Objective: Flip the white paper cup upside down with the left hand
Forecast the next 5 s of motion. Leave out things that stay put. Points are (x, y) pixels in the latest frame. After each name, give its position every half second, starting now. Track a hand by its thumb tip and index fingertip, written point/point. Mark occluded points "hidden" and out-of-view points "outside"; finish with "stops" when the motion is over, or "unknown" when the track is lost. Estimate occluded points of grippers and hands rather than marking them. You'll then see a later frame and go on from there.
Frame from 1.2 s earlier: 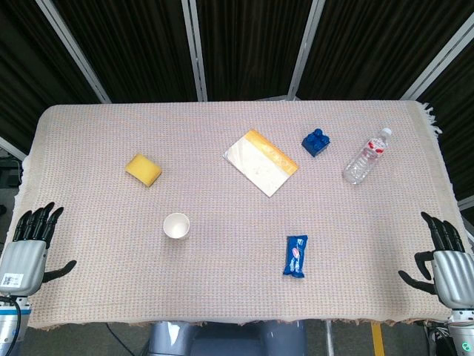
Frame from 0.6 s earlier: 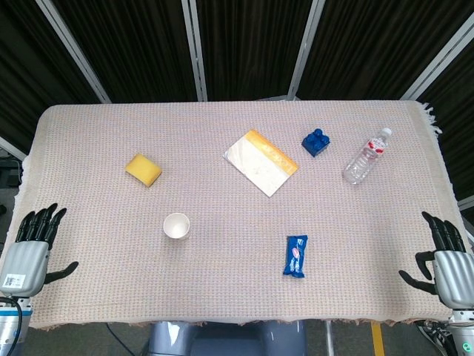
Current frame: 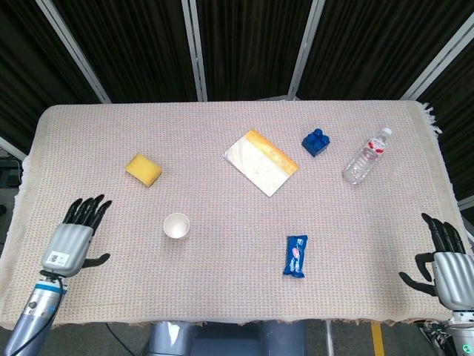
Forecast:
white paper cup: (176, 226) (176, 226) (176, 228) (173, 231) (174, 229) (167, 231) (164, 228) (164, 230) (169, 231) (182, 227) (181, 232)
left hand: (110, 255)/(111, 201) (153, 248)/(164, 199) (175, 248)/(183, 216) (169, 237)/(173, 222) (171, 236)/(175, 220) (161, 241)/(165, 220) (161, 243)/(166, 214) (166, 242)/(172, 220) (173, 242)/(176, 223) (188, 236)/(188, 216) (189, 241)/(189, 220)
right hand: (400, 274)/(431, 281) (404, 272)/(435, 280) (407, 270)/(439, 278) (407, 270)/(416, 228) (406, 271)/(424, 215) (406, 271)/(424, 215) (405, 271)/(422, 215) stops

